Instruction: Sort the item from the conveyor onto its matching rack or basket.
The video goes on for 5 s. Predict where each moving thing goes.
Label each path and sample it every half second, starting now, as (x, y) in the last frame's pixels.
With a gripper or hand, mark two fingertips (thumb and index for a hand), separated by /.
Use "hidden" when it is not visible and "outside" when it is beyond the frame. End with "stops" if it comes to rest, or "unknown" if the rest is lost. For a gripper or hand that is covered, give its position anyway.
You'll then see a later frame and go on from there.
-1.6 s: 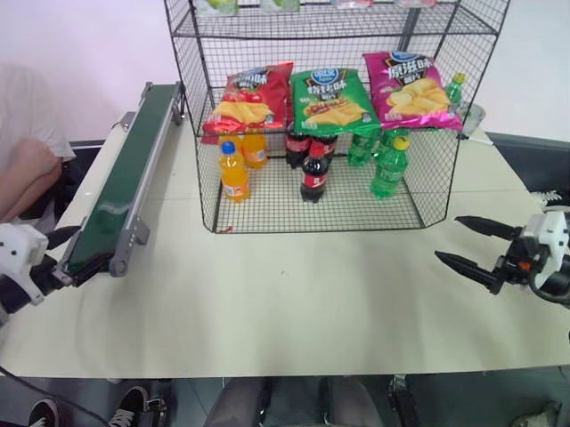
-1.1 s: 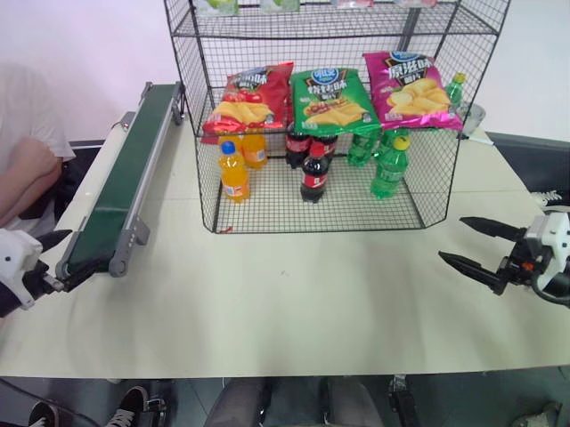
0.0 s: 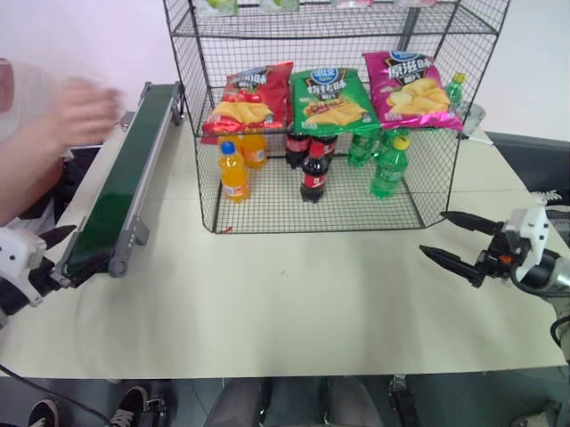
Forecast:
red chip bag: (250, 100) (186, 85) (122, 71) (151, 83) (149, 103) (139, 125) (128, 148) (115, 175) (98, 208) (86, 234) (79, 232)
left gripper: (77, 226)/(110, 254) (79, 228)/(112, 255) (81, 229)/(114, 255) (78, 228)/(110, 258) (75, 233)/(109, 262) (63, 243)/(98, 270) (44, 254)/(81, 283) (32, 257)/(70, 286) (50, 246)/(82, 275) (57, 242)/(85, 267) (66, 243)/(77, 254)
right gripper: (440, 213)/(419, 246) (438, 211)/(417, 244) (436, 209)/(415, 242) (431, 209)/(412, 242) (394, 214)/(380, 252) (365, 216)/(356, 257) (355, 214)/(347, 254) (349, 212)/(341, 251) (350, 212)/(341, 250) (354, 210)/(344, 248) (358, 208)/(347, 246)
human hand: (105, 87)/(120, 94) (93, 77)/(104, 85) (81, 66)/(88, 76) (140, 93)/(145, 102) (116, 103)/(119, 116) (89, 113)/(92, 126) (71, 135)/(75, 148) (55, 148)/(59, 162) stops

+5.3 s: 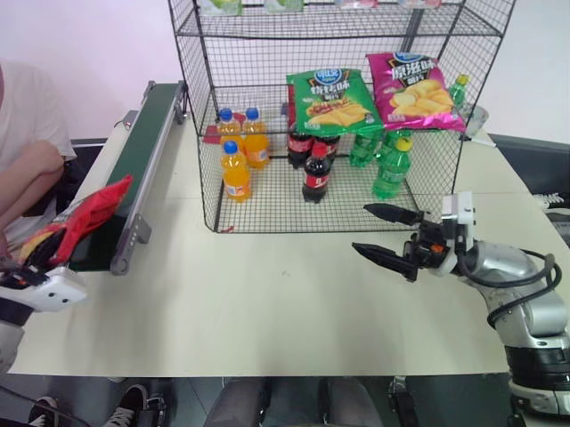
red chip bag: (78, 222) (129, 185) (223, 127) (229, 85) (227, 74) (223, 94) (210, 78) (218, 107) (226, 104) (228, 96) (231, 94)
left gripper: (65, 229)/(69, 236) (115, 186)/(118, 193) (198, 117)/(201, 124) (201, 66)/(205, 73) (206, 56)/(210, 63) (214, 83)/(218, 90) (195, 60)/(199, 67) (212, 104)/(216, 110) (224, 110)/(229, 117) (229, 101)/(234, 107) (231, 96)/(238, 103)
right gripper: (362, 206)/(352, 244) (401, 198)/(385, 233) (417, 165)/(399, 202) (406, 167)/(388, 201) (400, 169)/(381, 203) (399, 172)/(380, 205) (399, 173)/(379, 206) (401, 174)/(382, 207) (403, 172)/(384, 205) (402, 174)/(381, 207) (404, 166)/(384, 199)

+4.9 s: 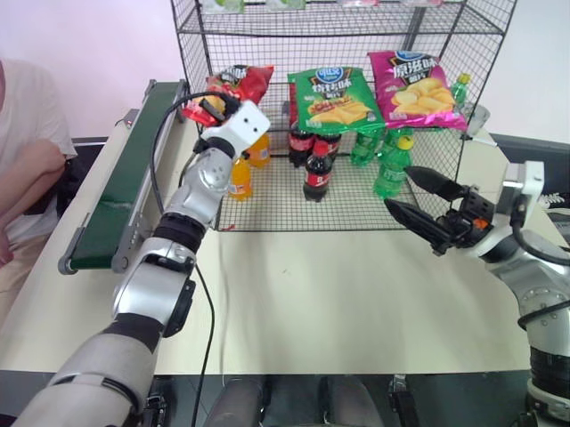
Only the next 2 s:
left gripper: (232, 97)/(237, 103) (231, 93)/(240, 104) (233, 95)/(253, 117) (216, 119)/(250, 148) (143, 149)/(181, 166)
right gripper: (403, 168)/(384, 200) (406, 159)/(384, 192) (406, 155)/(383, 189) (408, 159)/(386, 193) (415, 163)/(395, 200)
human hand: (60, 149)/(64, 163) (59, 149)/(63, 163) (57, 149)/(62, 163) (55, 150)/(59, 163) (48, 153)/(53, 166)

